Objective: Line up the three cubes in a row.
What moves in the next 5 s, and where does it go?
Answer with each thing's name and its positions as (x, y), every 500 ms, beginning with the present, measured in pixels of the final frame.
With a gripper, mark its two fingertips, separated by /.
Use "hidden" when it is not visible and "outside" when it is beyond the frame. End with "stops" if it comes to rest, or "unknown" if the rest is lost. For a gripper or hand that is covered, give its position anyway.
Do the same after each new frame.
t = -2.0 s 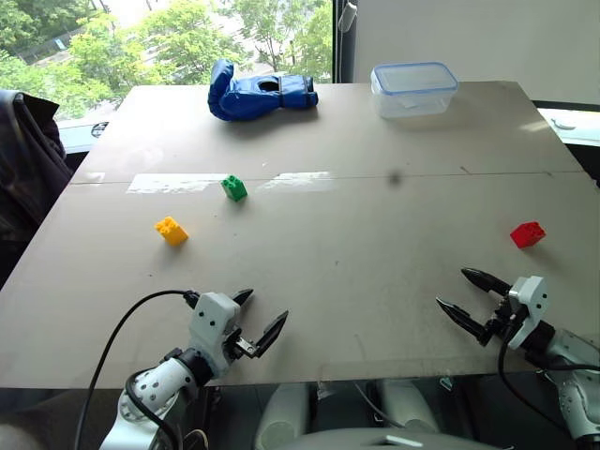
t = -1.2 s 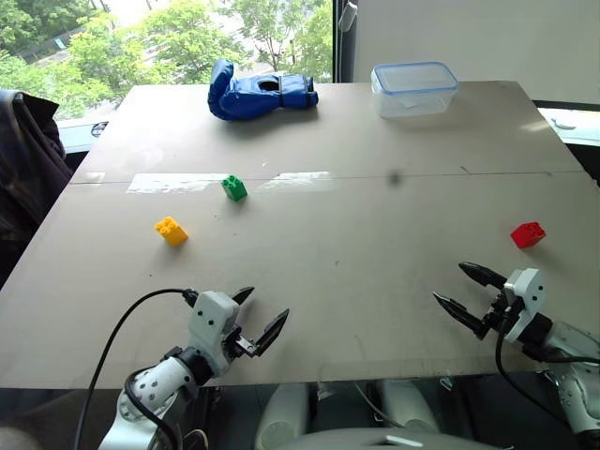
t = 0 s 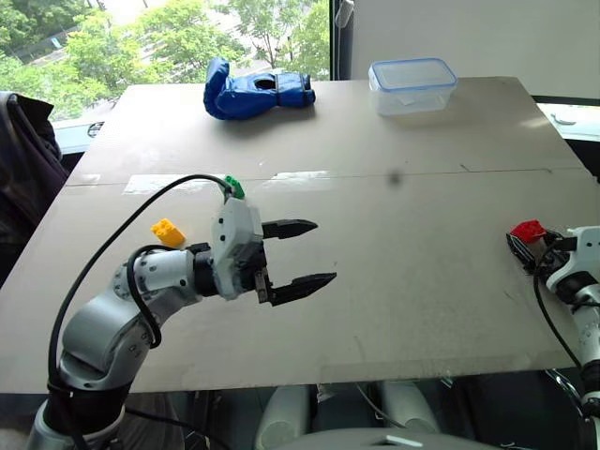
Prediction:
red toy brick: (528, 233) (510, 235) (443, 253) (433, 256) stops
green toy brick: (231, 188) (231, 188) (231, 188) (231, 188) (231, 187) (233, 186) hidden hidden hidden hidden (279, 200)
left gripper: (318, 225)/(337, 274) (318, 239)/(334, 291) (310, 248)/(324, 301) (307, 251)/(319, 303) (279, 234)/(300, 272) (217, 190)/(258, 196) (216, 186)/(258, 186) (213, 188)/(255, 183) (217, 186)/(253, 180) (233, 190)/(253, 188) (268, 197)/(288, 205)
right gripper: (542, 230)/(506, 234) (521, 230)/(494, 235) (455, 247)/(428, 251) (452, 249)/(418, 254) (449, 236)/(411, 250) (424, 207)/(395, 239) (423, 206)/(393, 237) (418, 208)/(391, 242) (412, 207)/(387, 242) (412, 210)/(386, 247) (422, 219)/(397, 257)

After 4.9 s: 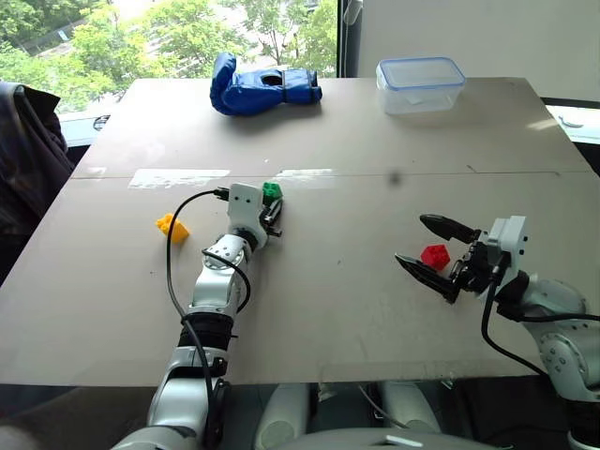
green toy brick: (272, 195) (309, 218) (346, 242) (375, 261) (375, 261) (380, 261) stops
yellow toy brick: (172, 229) (172, 229) (172, 229) (172, 229) (172, 229) (180, 224) (182, 223) (182, 223) hidden hidden (279, 238)
left gripper: (260, 194)/(281, 199) (301, 210)/(316, 228) (341, 227)/(352, 257) (373, 241)/(379, 281) (337, 250)/(344, 291) (175, 236)/(222, 236) (140, 253)/(187, 241) (154, 233)/(197, 223) (163, 225)/(196, 218) (172, 218)/(195, 213) (251, 227)/(278, 234)
right gripper: (419, 217)/(394, 255) (436, 227)/(411, 265) (453, 238)/(429, 276) (466, 247)/(442, 284) (452, 230)/(430, 272) (414, 213)/(400, 259) (399, 207)/(388, 255) (399, 209)/(385, 254) (400, 210)/(385, 255) (400, 212)/(385, 257) (412, 211)/(395, 254)

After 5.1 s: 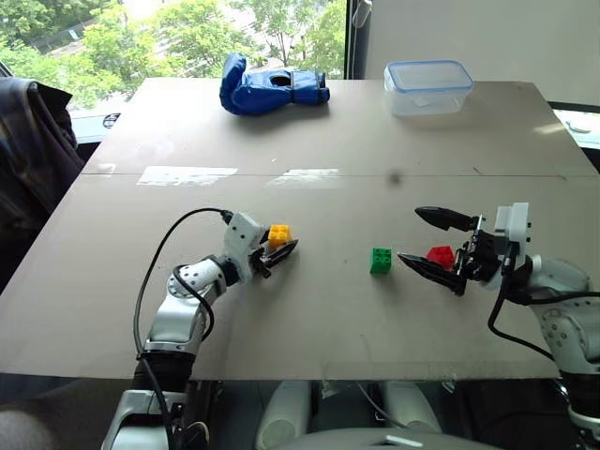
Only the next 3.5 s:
yellow toy brick: (279, 238) (317, 261) (319, 263) stops
left gripper: (271, 230)/(298, 240) (307, 253)/(335, 264) (308, 255)/(337, 264) (309, 257)/(338, 265) (309, 254)/(341, 268) (306, 251)/(341, 270) (310, 247)/(345, 268) (315, 256)/(346, 290)
right gripper: (414, 210)/(397, 253) (431, 217)/(409, 258) (430, 219)/(411, 262) (433, 232)/(417, 276) (437, 233)/(421, 278) (439, 235)/(423, 280) (439, 237)/(422, 281) (444, 232)/(426, 273)

